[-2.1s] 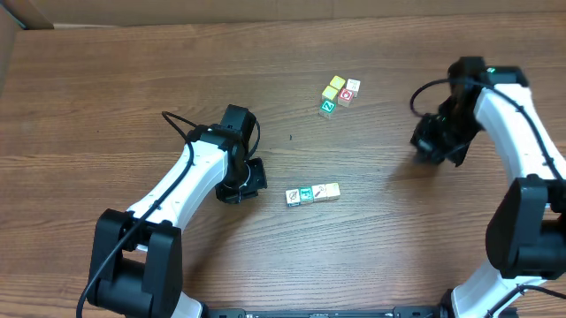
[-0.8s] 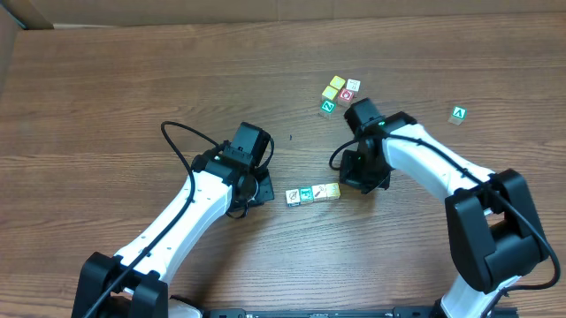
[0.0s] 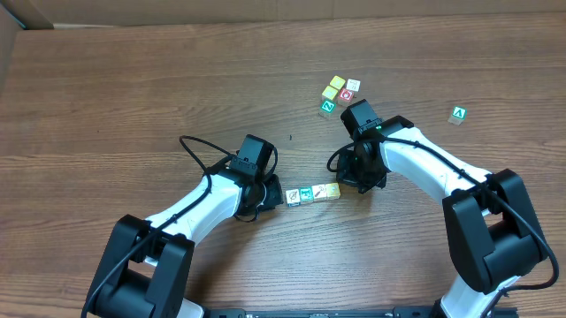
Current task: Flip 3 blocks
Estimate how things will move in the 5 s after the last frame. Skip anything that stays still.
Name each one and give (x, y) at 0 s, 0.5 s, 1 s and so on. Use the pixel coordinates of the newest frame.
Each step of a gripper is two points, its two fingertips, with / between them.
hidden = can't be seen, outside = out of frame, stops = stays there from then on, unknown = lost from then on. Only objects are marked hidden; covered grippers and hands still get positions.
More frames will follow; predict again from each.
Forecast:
white block with leaf drawing: (293, 198) (293, 198) (293, 198) (292, 197) (291, 197) (290, 197) (283, 196) stops
green letter block: (306, 195) (306, 195) (306, 195) (305, 195) (304, 195) (302, 196) (296, 196) stops
white block with hammer drawing: (319, 193) (319, 193) (319, 193) (318, 193) (317, 193) (315, 194) (309, 196) stops
yellow block: (333, 191) (333, 191) (333, 191) (331, 191) (330, 192) (329, 193) (323, 196) stops
robot's right gripper: (349, 183)/(349, 183) (347, 186)/(347, 186) (345, 194)/(345, 194) (343, 192)/(344, 192) (340, 193)/(340, 193) (338, 195)/(338, 195) (332, 198)/(332, 198) stops

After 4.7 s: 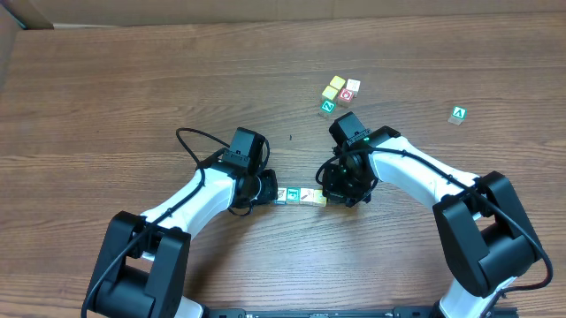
white block with hammer drawing: (306, 196) (306, 196) (307, 196) (307, 195) (302, 200) (298, 204) (295, 206) (295, 206) (294, 207) (292, 208) (289, 209)
yellow block: (319, 198) (320, 197) (320, 197) (320, 196) (315, 204) (309, 211) (305, 216) (304, 217) (303, 218) (299, 219) (296, 221)
robot's left gripper: (269, 195)/(269, 195) (269, 196)/(269, 196) (268, 198)/(268, 198) (270, 194)/(270, 194) (267, 191)/(267, 191) (267, 183)/(267, 183) (267, 179)/(267, 179) (267, 179)/(267, 179) (267, 179)/(267, 179) (265, 178)/(265, 178) (256, 175)/(256, 175)
robot's right gripper: (329, 201)/(329, 201) (329, 200)/(330, 201) (328, 198)/(329, 199) (330, 201)/(330, 201) (324, 209)/(324, 209) (319, 220)/(319, 220) (313, 226)/(313, 226) (311, 227)/(314, 228) (311, 227)/(312, 227) (299, 236)/(300, 236) (307, 239)/(307, 239)

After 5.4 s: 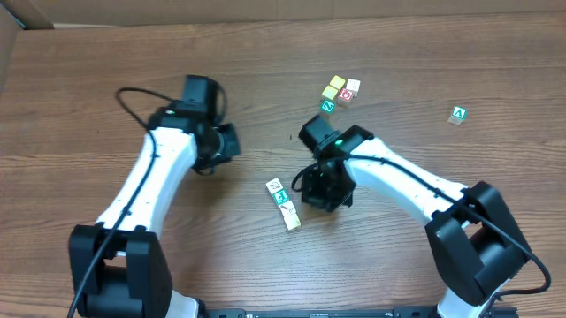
robot's left gripper: (228, 155)/(228, 155) (209, 156)/(209, 156) (251, 167)/(251, 167) (262, 149)/(262, 149) (267, 153)/(267, 153) (267, 152)/(267, 152) (269, 154)/(269, 154) (269, 163)/(269, 163) (265, 169)/(265, 169) (267, 168)/(267, 168) (270, 170)/(270, 170)
robot's right gripper: (313, 208)/(313, 208) (316, 213)/(316, 213) (310, 242)/(310, 242) (290, 246)/(290, 246) (298, 243)/(298, 243) (309, 224)/(309, 224) (311, 217)/(311, 217) (301, 236)/(301, 236) (299, 240)/(299, 240) stops

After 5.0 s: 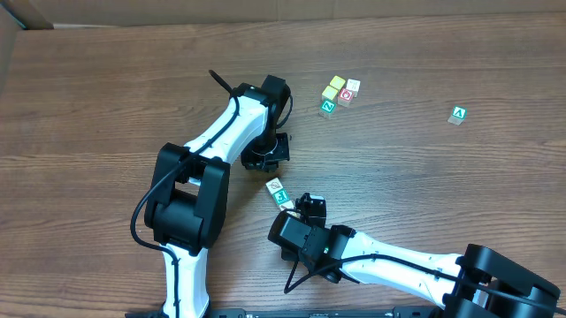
robot's left gripper: (270, 170)/(270, 170) (269, 173)/(269, 173) (269, 173)/(269, 173) (270, 173)/(270, 173) (274, 176)/(274, 176) (275, 176)/(275, 176) (277, 173)/(277, 173) (277, 172)/(277, 172) (264, 150)/(264, 150) (228, 157)/(228, 157) (244, 184)/(244, 184)
robot's right gripper: (297, 240)/(297, 240) (297, 236)/(297, 236) (296, 235)/(296, 235) (296, 234)/(296, 234) (295, 234)/(295, 234) (296, 233)/(296, 233) (294, 232)/(295, 232) (293, 235)/(293, 235) (296, 210)/(297, 210) (302, 196)/(302, 196) (313, 212)/(313, 212)

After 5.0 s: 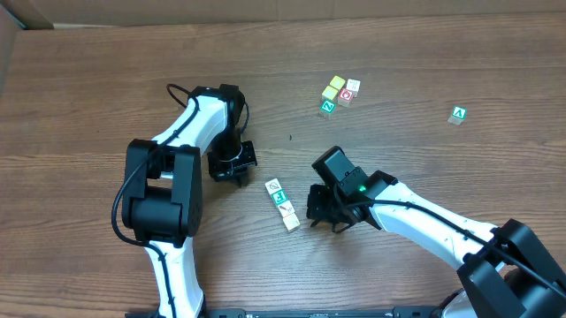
robot's left gripper: (244, 184)/(244, 184) (262, 187)/(262, 187) (262, 187)/(262, 187) (263, 186)/(263, 186) (264, 185)/(264, 185) (264, 185)/(264, 185) (264, 185)/(264, 185) (264, 183)/(264, 183) (264, 183)/(264, 183) (258, 189)/(258, 189) (252, 188)/(252, 188)
robot's right gripper: (313, 212)/(313, 212) (312, 216)/(312, 216) (308, 224)/(308, 224) (304, 226)/(304, 226) (303, 225)/(304, 225) (298, 230)/(298, 230) (305, 213)/(307, 214) (311, 226)/(311, 226) (293, 241)/(293, 241) (293, 240)/(293, 240) (297, 233)/(297, 233)

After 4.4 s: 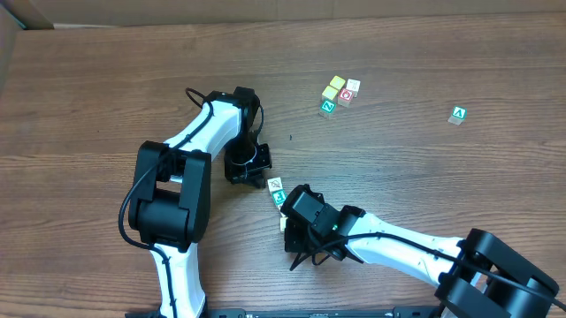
robot's left gripper: (261, 187)/(261, 187) (253, 188)/(253, 188) (249, 188)/(249, 188) (250, 184)/(250, 184) (251, 183)/(251, 183) (257, 164)/(257, 164) (267, 160)/(267, 160) (273, 162)/(273, 162) (269, 167)/(269, 167) stops
robot's right gripper: (293, 241)/(293, 241) (296, 235)/(296, 235) (289, 242)/(289, 242) (283, 235)/(283, 235) (281, 236)/(281, 236) (303, 211)/(303, 211) (298, 235)/(298, 235) (300, 235)/(300, 235) (298, 233)/(298, 233) (297, 228)/(297, 228) (297, 228)/(297, 228)

